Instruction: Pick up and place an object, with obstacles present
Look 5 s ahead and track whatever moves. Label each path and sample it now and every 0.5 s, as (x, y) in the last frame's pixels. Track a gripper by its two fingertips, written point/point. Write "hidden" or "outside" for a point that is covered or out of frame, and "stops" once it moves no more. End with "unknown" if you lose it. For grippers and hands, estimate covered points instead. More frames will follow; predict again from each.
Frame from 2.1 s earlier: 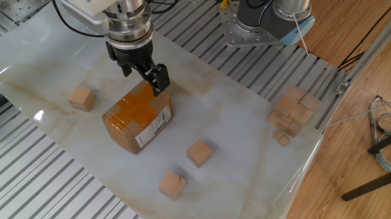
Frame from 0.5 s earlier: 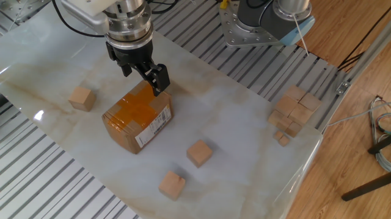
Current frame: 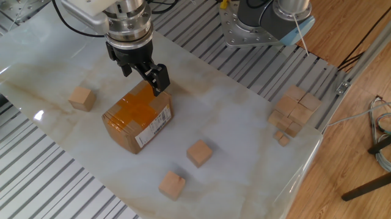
gripper: (156, 91)/(130, 73) (156, 91)/(130, 73) (142, 87)/(142, 87) (139, 90)/(139, 90) stops

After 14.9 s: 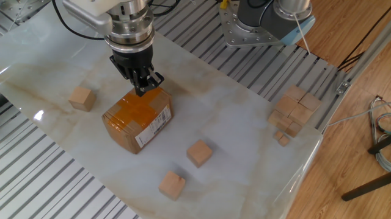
gripper: (141, 92)/(141, 91) (143, 95)/(142, 94) (151, 106)/(138, 99) (157, 112)/(142, 103) (164, 121)/(148, 110) (177, 131)/(157, 118) (187, 139)/(167, 126) (195, 140)/(177, 127) (199, 148)/(182, 134) (204, 151)/(187, 136) (206, 155)/(190, 139)

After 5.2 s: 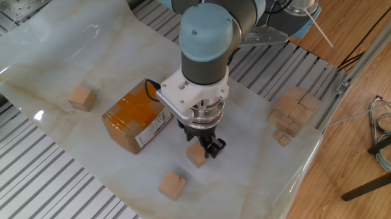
wooden cube: (199, 153) (199, 153) (199, 153) (199, 153) (199, 153) (199, 153) (199, 153) (198, 154) (198, 150) (201, 140) (197, 134)
gripper: (208, 154)/(191, 139) (209, 159)/(193, 143) (207, 161)/(191, 146) (205, 162)/(189, 147) (203, 162)/(187, 147) (203, 161)/(187, 146) (203, 161)/(189, 148) (195, 154)/(195, 154) (197, 149)/(197, 148) (200, 142)/(199, 142) (197, 136)/(197, 135)

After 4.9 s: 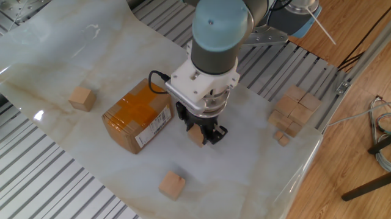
wooden cube: (199, 133) (195, 133) (195, 121) (191, 112) (192, 106) (181, 94) (162, 75) (150, 65) (138, 56) (128, 49) (120, 43)
gripper: (198, 135)/(198, 135) (193, 135)/(193, 134) (199, 122)/(199, 122) (191, 114)/(191, 113) (191, 106)/(191, 106) (176, 90)/(176, 89) (160, 73)/(160, 73) (145, 62)/(145, 62) (135, 54)/(135, 54) (121, 47)/(121, 46) (117, 43)/(117, 42)

